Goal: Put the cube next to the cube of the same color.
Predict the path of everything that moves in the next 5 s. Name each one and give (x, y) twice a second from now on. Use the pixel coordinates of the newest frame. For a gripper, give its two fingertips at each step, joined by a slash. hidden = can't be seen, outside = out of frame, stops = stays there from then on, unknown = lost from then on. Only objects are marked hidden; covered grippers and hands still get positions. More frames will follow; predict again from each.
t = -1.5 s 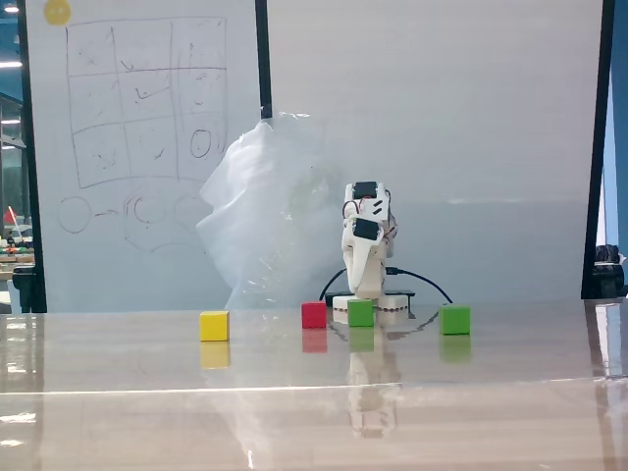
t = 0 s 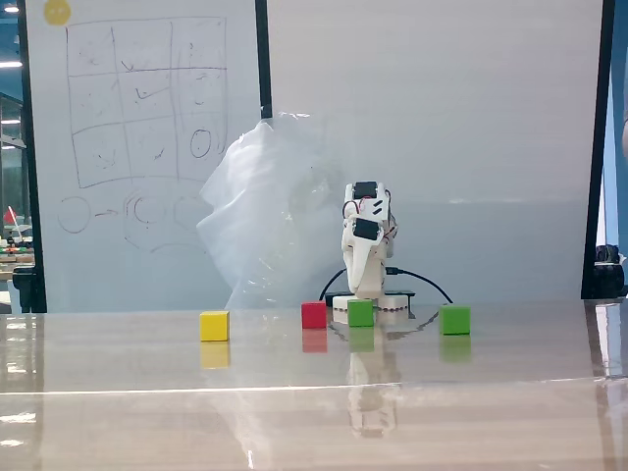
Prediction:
green cube: (360, 313) (360, 313) (360, 313) (360, 313) (360, 313) (360, 313) (360, 313) (360, 313) (359, 309) (380, 278) (407, 266)
white robot gripper: (353, 292)/(354, 290) (353, 292)/(354, 290) (353, 292)/(354, 290) (353, 292)/(354, 290) (353, 258)/(353, 258) (352, 256)/(354, 263) (354, 288)/(357, 296) (364, 316)/(363, 316) (363, 319)/(363, 317) (383, 285)/(381, 285) (411, 272)/(406, 273)

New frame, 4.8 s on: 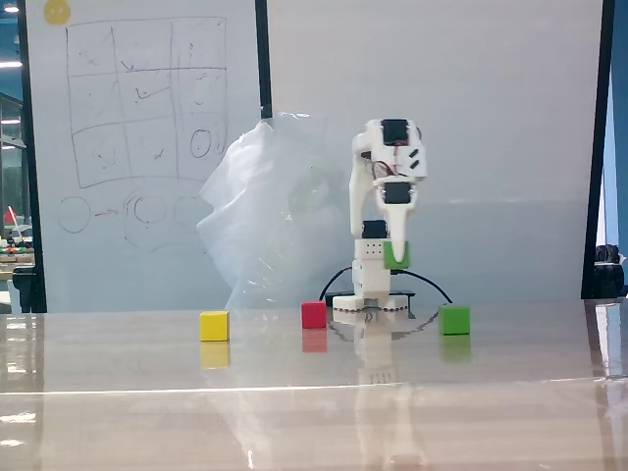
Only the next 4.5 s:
green cube: (396, 255) (424, 283) (428, 298) (413, 298) (413, 310) (412, 319) stops
white robot gripper: (398, 261)/(395, 262) (430, 289)/(423, 288) (436, 306)/(426, 303) (418, 306)/(411, 304) (417, 318)/(411, 315) (418, 320)/(410, 320) (393, 266)/(389, 267) (369, 248)/(368, 248) (356, 294)/(357, 292) (356, 294)/(357, 292)

